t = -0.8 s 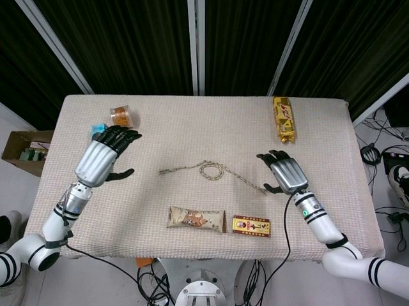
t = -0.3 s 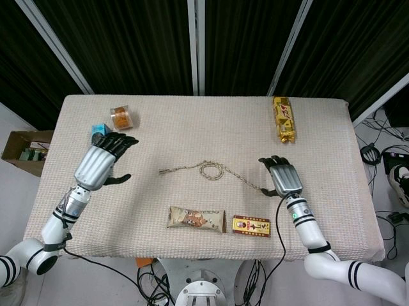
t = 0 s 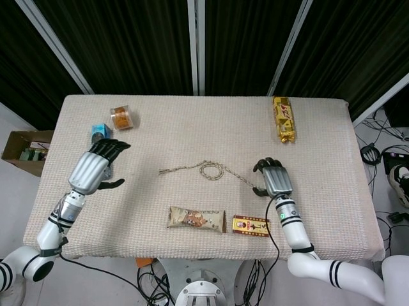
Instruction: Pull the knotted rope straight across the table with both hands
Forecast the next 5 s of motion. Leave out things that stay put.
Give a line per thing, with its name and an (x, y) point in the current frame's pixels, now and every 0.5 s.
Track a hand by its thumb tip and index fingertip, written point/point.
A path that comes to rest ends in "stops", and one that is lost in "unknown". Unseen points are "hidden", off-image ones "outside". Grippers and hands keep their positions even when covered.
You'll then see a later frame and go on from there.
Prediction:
braided beige rope: (213, 173) (213, 173) (213, 172) (213, 171) (215, 168) (218, 166) (219, 166) (220, 166) (222, 164) (221, 163) (225, 166)
left robot hand: (124, 180)/(130, 145) (120, 183)/(126, 148) (118, 184)/(123, 149) (120, 183)/(125, 153) (148, 181)/(153, 158) (172, 177)/(175, 163) (175, 173)/(177, 167) (174, 170)/(175, 166) (166, 166)/(167, 163) (125, 163)/(125, 159) (122, 166)/(122, 163)
right robot hand: (253, 189)/(254, 171) (251, 188)/(252, 177) (251, 187)/(252, 181) (255, 182)/(256, 177) (269, 167)/(269, 164) (278, 160)/(279, 156) (279, 160)/(281, 157) (280, 161)/(282, 157) (288, 159)/(289, 155) (316, 157)/(318, 154) (329, 163)/(331, 160)

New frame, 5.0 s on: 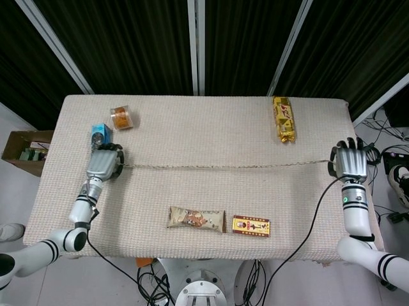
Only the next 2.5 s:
left robot hand: (122, 166)/(122, 163) (122, 167)/(122, 164) (123, 168)/(123, 164) (123, 170)/(124, 163) (120, 170)/(121, 149) (66, 178)/(63, 154)
right robot hand: (329, 163)/(331, 160) (331, 167)/(333, 164) (328, 170)/(330, 166) (326, 176)/(328, 163) (337, 172)/(343, 145) (366, 189)/(383, 155)

